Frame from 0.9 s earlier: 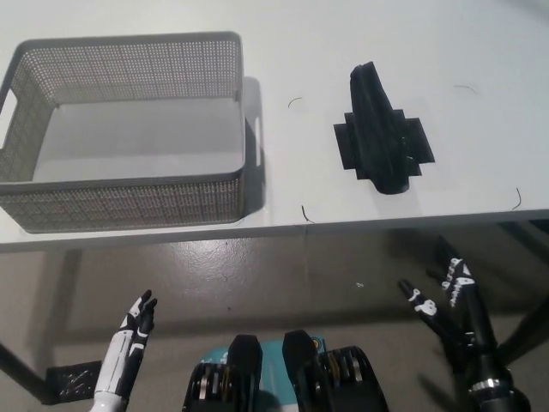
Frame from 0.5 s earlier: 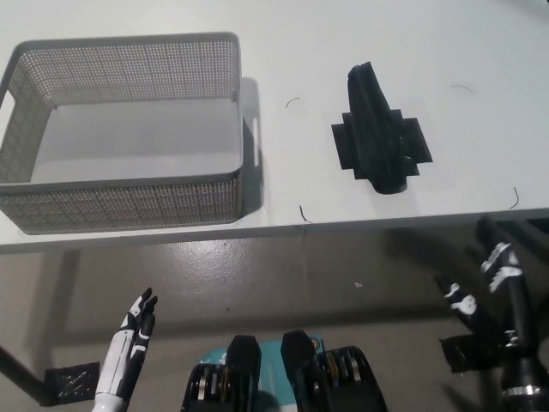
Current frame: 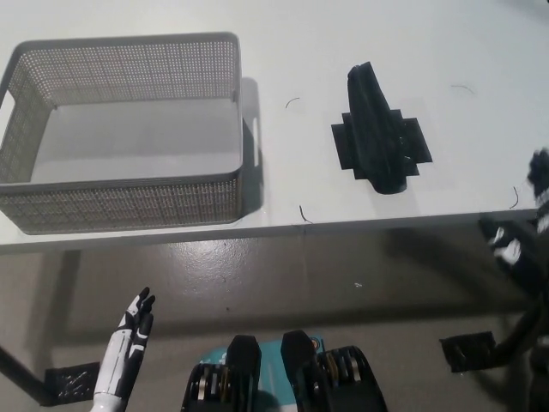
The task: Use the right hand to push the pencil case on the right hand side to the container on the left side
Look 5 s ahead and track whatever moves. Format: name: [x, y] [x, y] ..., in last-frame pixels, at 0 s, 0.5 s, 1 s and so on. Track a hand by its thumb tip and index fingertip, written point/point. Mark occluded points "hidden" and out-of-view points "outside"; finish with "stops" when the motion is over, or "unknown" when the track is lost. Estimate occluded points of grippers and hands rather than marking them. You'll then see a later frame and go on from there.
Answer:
black pencil case: [379, 130] [379, 130] [379, 130] [379, 130] [379, 130] [379, 130] [360, 133] [298, 141] [269, 147] stops
left robot hand: [149, 314]/[147, 288] [152, 317]/[151, 290] [164, 325]/[164, 296] [170, 330]/[170, 300] [170, 330]/[170, 300] [167, 328]/[166, 297] [167, 324]/[164, 292] [167, 321]/[162, 289] [168, 316]/[163, 284] [168, 307]/[164, 274] [166, 306]/[162, 273]
right robot hand: [482, 221]/[541, 152] [474, 142]/[541, 68] [440, 82]/[500, 24] [430, 26]/[479, 0] [388, 53]/[427, 39] [378, 76]/[411, 57] [360, 96]/[388, 75] [319, 115]/[340, 94] [280, 114]/[300, 93] [260, 99]/[281, 77] [273, 87]/[297, 60]

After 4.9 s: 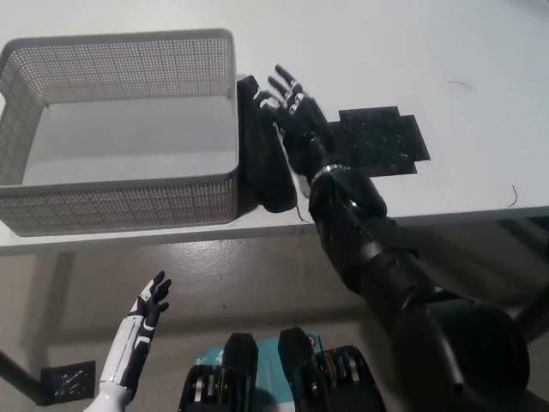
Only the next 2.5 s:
left robot hand: [166, 305]/[162, 272] [166, 310]/[161, 277] [166, 311]/[161, 278] [165, 305]/[160, 272] [161, 295]/[157, 263] [155, 287]/[149, 254]
right robot hand: [256, 93]/[277, 67] [343, 63]/[379, 33] [445, 130]/[493, 80] [445, 275]/[501, 194] [380, 308]/[421, 245] [365, 301]/[405, 243]

